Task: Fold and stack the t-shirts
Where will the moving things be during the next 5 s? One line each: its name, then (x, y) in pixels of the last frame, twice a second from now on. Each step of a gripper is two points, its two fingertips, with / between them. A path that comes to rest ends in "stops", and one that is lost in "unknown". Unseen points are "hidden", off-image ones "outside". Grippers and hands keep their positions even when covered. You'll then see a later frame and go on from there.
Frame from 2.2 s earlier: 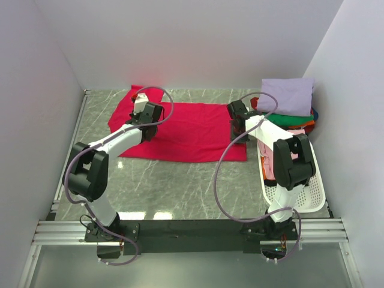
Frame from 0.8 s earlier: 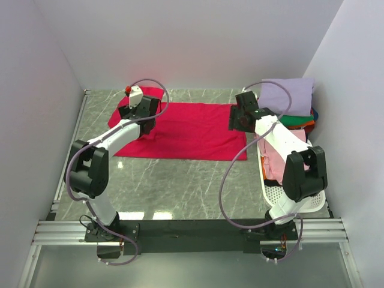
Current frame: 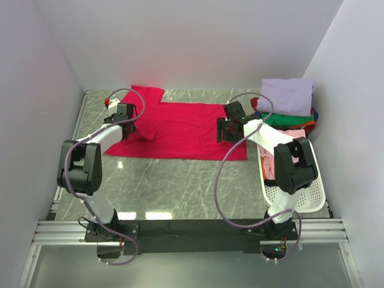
robot's left gripper: (117, 134)/(127, 130) (121, 138)/(128, 135) (123, 137)/(123, 137) (125, 119)/(125, 119) (126, 112)/(126, 112) (128, 104)/(133, 101) (124, 119)/(135, 111) (125, 126)/(136, 118) (140, 130)/(149, 125) (139, 136)/(148, 131) (144, 134)/(144, 134)
robot's right gripper: (218, 141)/(230, 142) (218, 142)/(230, 142) (218, 143)/(230, 143) (219, 144)/(231, 145) (219, 145)/(231, 145) (192, 132)/(204, 130) (155, 130)/(165, 126) (149, 139)/(159, 134) (180, 131)/(191, 129) (188, 129)/(200, 127) (189, 130)/(200, 128)

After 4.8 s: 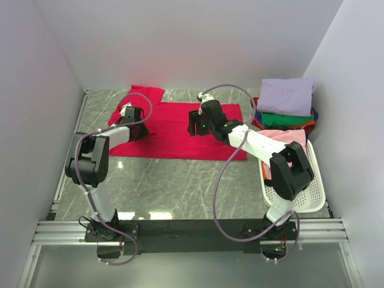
red t-shirt: (173, 127) (173, 127) (173, 127) (173, 127) (171, 127) (169, 129) (168, 134) (168, 137) stops
robot's left gripper: (141, 136)/(146, 133) (145, 125)/(145, 125) (153, 122)/(162, 117) (145, 120)/(157, 114) (140, 135)/(152, 128) (134, 136)/(145, 128) (132, 143)/(144, 135) (126, 147)/(139, 138) stops
robot's right gripper: (189, 130)/(200, 128) (189, 130)/(201, 128) (191, 132)/(203, 130) (203, 135)/(214, 134) (216, 146)/(228, 146) (217, 151)/(228, 152) (217, 159)/(229, 160) (225, 162)/(238, 163) (230, 155)/(240, 156) (233, 157)/(240, 158) (237, 157)/(237, 157)

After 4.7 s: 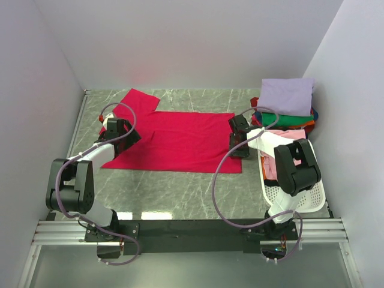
red t-shirt: (168, 137) (169, 138) (170, 139) (171, 139) (170, 139) (170, 139) (170, 139) (170, 139) (170, 140) (170, 143) (169, 148)
robot's left gripper: (125, 146)/(138, 137) (125, 146)/(138, 137) (125, 148)/(138, 139) (123, 149)/(135, 139) (123, 148)/(135, 138) (122, 147)/(134, 137) (123, 142)/(136, 132) (134, 138)/(147, 129) (134, 141)/(146, 131) (135, 149)/(147, 140) (133, 157)/(144, 147)
robot's right gripper: (233, 157)/(240, 158) (238, 158)/(238, 158) (241, 160)/(241, 160) (241, 161)/(243, 161) (243, 162)/(244, 162) (244, 164)/(249, 165) (232, 154)/(241, 154) (193, 144)/(200, 143) (184, 151)/(191, 150) (184, 156)/(191, 155) (184, 162)/(191, 161)

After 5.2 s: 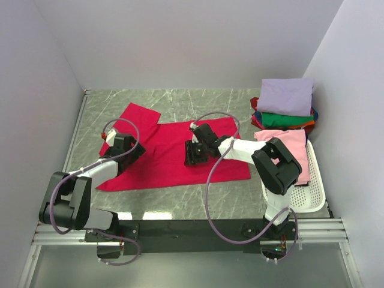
robot's left gripper: (130, 160)/(142, 149) (126, 147)/(140, 136) (115, 99)/(129, 90) (121, 108)/(134, 103) (120, 110)/(133, 106) (120, 109)/(134, 105) (122, 108)/(135, 104) (128, 106)/(131, 105) (130, 108)/(130, 108) (130, 106)/(130, 106) (132, 111)/(132, 111)
robot's right gripper: (185, 165)/(192, 164) (188, 172)/(196, 170) (189, 147)/(197, 145) (198, 150)/(205, 149) (198, 152)/(206, 150) (197, 152)/(205, 151) (197, 153)/(204, 151) (196, 153)/(204, 152) (212, 141)/(220, 141) (220, 123)/(228, 125) (230, 117)/(238, 119)

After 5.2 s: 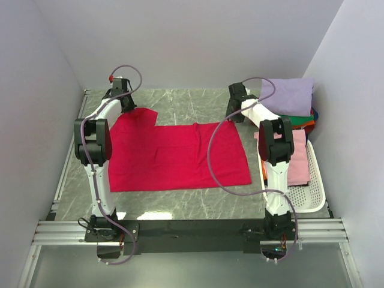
red t-shirt: (169, 154) (169, 154) (169, 155) (170, 156) (172, 159) (173, 163) (173, 164) stops
robot's left gripper: (132, 109)/(132, 109) (131, 107)/(131, 107) (128, 111)/(128, 111) (122, 119)/(122, 119) (114, 133)/(114, 133) (110, 141)/(110, 141) (105, 139)/(105, 139) (104, 150)/(104, 150) (101, 162)/(104, 157) (112, 150)/(117, 143) (103, 150)/(113, 137)
robot's right gripper: (229, 120)/(236, 122) (231, 122)/(233, 123) (233, 125)/(233, 125) (237, 123)/(237, 123) (240, 136)/(240, 136) (246, 147)/(246, 147) (248, 146)/(248, 146) (250, 150)/(250, 150) (245, 157)/(253, 158) (233, 148)/(244, 149) (230, 144)/(240, 145)

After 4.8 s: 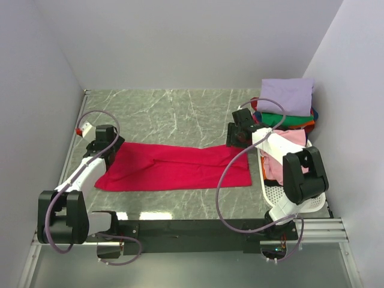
red t-shirt: (173, 167) (173, 167) (172, 167) (170, 166) (168, 166) (168, 160) (170, 152) (171, 149) stops
robot's left gripper: (109, 150)/(117, 139) (100, 150)/(109, 137) (108, 148)/(110, 145) (102, 145)/(102, 145) (103, 145)/(103, 145) (101, 141)/(101, 141) (105, 128)/(105, 128) (108, 128)/(115, 121) (122, 134)/(132, 126) (132, 143)/(144, 138) (139, 144)/(141, 143)
robot's right gripper: (229, 145)/(240, 146) (233, 142)/(243, 143) (236, 143)/(247, 144) (236, 143)/(247, 144) (232, 144)/(238, 145) (233, 139)/(233, 139) (237, 130)/(237, 130) (232, 125)/(239, 126) (228, 138)/(237, 139) (228, 143)/(237, 144) (229, 144)/(238, 145)

